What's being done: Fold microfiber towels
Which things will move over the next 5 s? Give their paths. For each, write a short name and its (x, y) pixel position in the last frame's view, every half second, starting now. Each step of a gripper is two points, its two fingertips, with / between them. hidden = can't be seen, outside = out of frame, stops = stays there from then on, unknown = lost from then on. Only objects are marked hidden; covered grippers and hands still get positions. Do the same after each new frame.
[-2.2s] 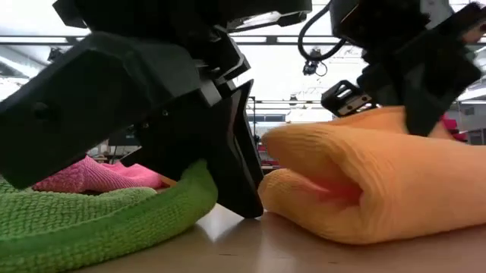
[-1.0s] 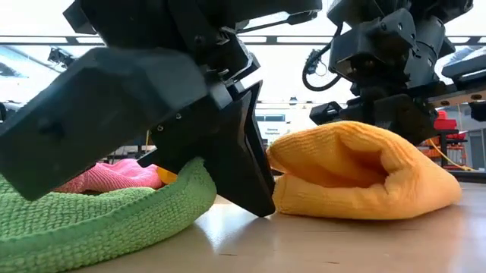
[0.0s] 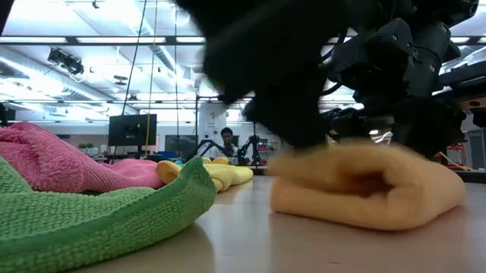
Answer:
orange microfiber towel: (367, 187) (363, 193) (357, 192) (354, 193) (352, 193) (349, 189) (349, 189) (352, 195) (349, 193) stops
robot's left gripper: (330, 160)/(335, 167) (318, 201)/(320, 207) (308, 205)/(310, 210) (329, 121)/(332, 122) (299, 206)/(301, 210) (303, 145)/(304, 146) (375, 144)/(400, 147) (359, 212)/(400, 225) (304, 244)/(313, 257) (285, 128)/(252, 133) (304, 154)/(264, 196)
robot's right gripper: (388, 188)/(349, 187) (370, 98)/(335, 111) (414, 172)/(372, 178) (413, 194)/(374, 199) (414, 196)/(375, 201) (417, 198)/(377, 202) (415, 197)/(376, 201) (415, 197)/(376, 201) (416, 198)/(377, 202) (415, 197)/(376, 202) (397, 188)/(364, 194)

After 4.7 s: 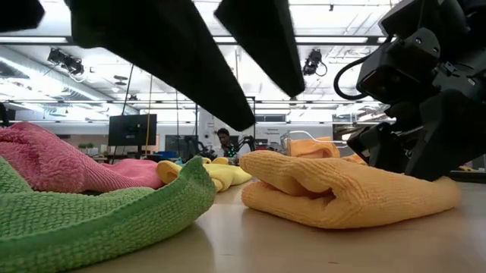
orange microfiber towel: (348, 191) (345, 192) (343, 193) (343, 163) (348, 121) (359, 110) (372, 97) (384, 84) (391, 74) (391, 71) (391, 67)
robot's left gripper: (299, 98)/(254, 129) (300, 171)/(255, 213) (286, 190)/(259, 216) (273, 199)/(269, 203) (299, 109)/(298, 109) (314, 95)/(314, 93) (322, 91)/(323, 88) (319, 99)/(321, 93) (325, 26)/(346, 0) (339, 32)/(365, 7) (351, 37)/(383, 4)
robot's right gripper: (408, 193)/(371, 199) (396, 187)/(364, 194) (395, 185)/(362, 192) (379, 126)/(351, 129) (419, 72)/(367, 83) (410, 85)/(362, 86) (362, 135)/(336, 125) (359, 121)/(351, 120) (385, 47)/(383, 51) (383, 56)/(381, 61) (370, 47)/(368, 52)

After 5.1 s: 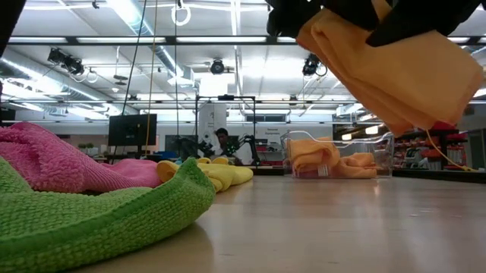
orange microfiber towel: (391, 67) (395, 68) (384, 67) (366, 64) (365, 99) (345, 99) (329, 98) (333, 114) (340, 131) (350, 143) (361, 147)
robot's left gripper: (348, 45)/(377, 19) (355, 38)/(357, 36) (346, 45)/(348, 44) (329, 42)/(331, 40) (298, 48)/(303, 45) (286, 91)/(289, 93) (283, 109)/(284, 110) (262, 95)/(262, 94) (253, 85)/(253, 85) (249, 89)/(248, 88) (247, 90)/(246, 90)
robot's right gripper: (370, 47)/(368, 52) (389, 47)/(380, 61) (390, 17)/(363, 50) (366, 53)/(358, 61) (357, 86)/(355, 87) (344, 101)/(344, 102) (325, 91)/(325, 92) (327, 108)/(328, 109) (340, 126)/(341, 127) (346, 140)/(347, 141) (354, 144)/(365, 148)

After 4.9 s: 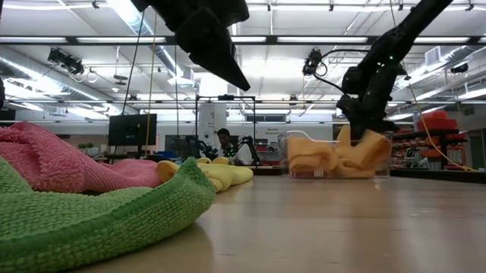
orange microfiber towel: (362, 148) (358, 146) (335, 110) (329, 117) (337, 124) (345, 130) (335, 115) (338, 116) (349, 130) (361, 143) (366, 149)
clear plastic bin: (335, 155) (337, 155) (337, 155) (337, 155) (337, 155) (337, 155) (337, 155) (340, 155) (344, 155) (348, 155) (349, 155)
robot's left gripper: (248, 89)/(248, 88) (246, 90)/(246, 90) (241, 95)/(240, 94) (240, 95)/(240, 94) (240, 95)/(239, 95) (236, 98)/(236, 97) (235, 98)/(235, 98) (236, 98)/(235, 98) (234, 99)/(234, 99) (230, 102)/(230, 101) (229, 102)/(229, 102)
robot's right gripper: (353, 146)/(362, 150) (351, 141)/(352, 142) (333, 101)/(334, 103) (329, 107)/(329, 108) (337, 112)/(337, 113) (341, 118)/(342, 119) (335, 100)/(335, 102) (333, 119)/(334, 120) (343, 143)/(344, 144) (353, 140)/(355, 141) (362, 146)/(370, 148)

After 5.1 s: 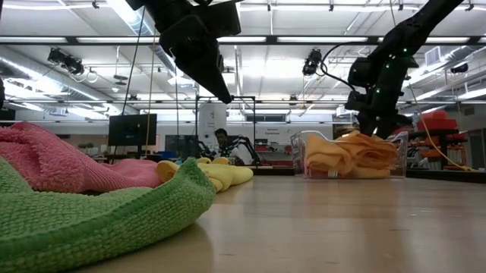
orange microfiber towel: (367, 149) (368, 150) (372, 155) (374, 157) stops
robot's left gripper: (229, 102)/(229, 102) (225, 105)/(225, 105) (229, 100)/(229, 99) (227, 101)/(227, 101) (229, 99)/(229, 99) (228, 100)/(228, 100) (228, 100)/(228, 100) (229, 90)/(229, 90) (206, 95)/(205, 94) (204, 123)/(204, 122) (210, 148)/(213, 149)
robot's right gripper: (364, 146)/(375, 149) (353, 120)/(363, 122) (361, 165)/(370, 161) (358, 142)/(367, 141) (371, 168)/(380, 166) (357, 145)/(367, 144) (355, 172)/(363, 169) (341, 130)/(347, 132) (335, 111)/(337, 116) (321, 100)/(319, 108) (324, 115)/(319, 122)

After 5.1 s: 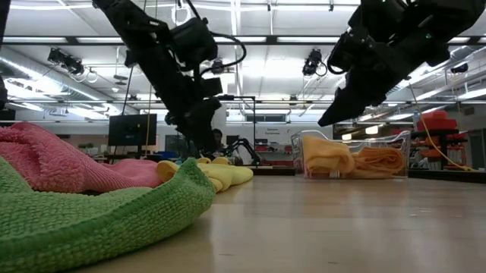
yellow microfiber towel: (207, 174) (207, 174) (207, 174) (214, 164) (226, 158) (228, 157) (229, 156) (229, 156) (235, 156) (244, 155) (248, 158)
robot's left gripper: (211, 149)/(215, 150) (210, 162)/(217, 165) (215, 161)/(215, 162) (233, 126)/(233, 126) (261, 107)/(261, 107) (266, 101)/(266, 101) (267, 100)/(267, 100) (267, 100)/(267, 100) (265, 101)/(267, 98) (235, 126)/(238, 120) (207, 140)/(208, 125)
robot's right gripper: (324, 118)/(320, 124) (323, 123)/(318, 129) (323, 123)/(318, 129) (325, 125)/(320, 131) (310, 116)/(306, 114) (281, 115)/(281, 109) (275, 104)/(275, 100) (274, 104)/(274, 104) (287, 103)/(287, 103) (313, 94)/(313, 94) (315, 103)/(315, 103)

